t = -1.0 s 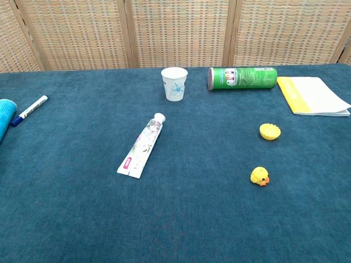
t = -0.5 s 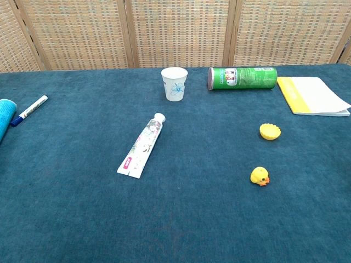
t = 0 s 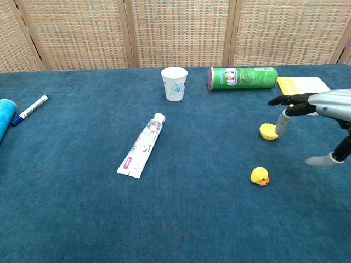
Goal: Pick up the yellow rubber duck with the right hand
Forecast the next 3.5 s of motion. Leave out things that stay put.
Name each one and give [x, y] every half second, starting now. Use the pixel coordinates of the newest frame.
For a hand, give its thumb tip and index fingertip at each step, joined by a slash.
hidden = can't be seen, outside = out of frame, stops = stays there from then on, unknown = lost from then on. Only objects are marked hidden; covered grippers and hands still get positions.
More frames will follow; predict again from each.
yellow rubber duck: [260, 176] [260, 176] [259, 166] [258, 139] [262, 121] [267, 123] [268, 128] [270, 129]
right robot hand: [307, 161]/[279, 133] [280, 176]/[258, 155] [272, 174]/[254, 157] [268, 144]/[254, 130] [270, 124]/[260, 113] [274, 126]/[264, 116] [276, 129]/[262, 117] [280, 127]/[256, 93]

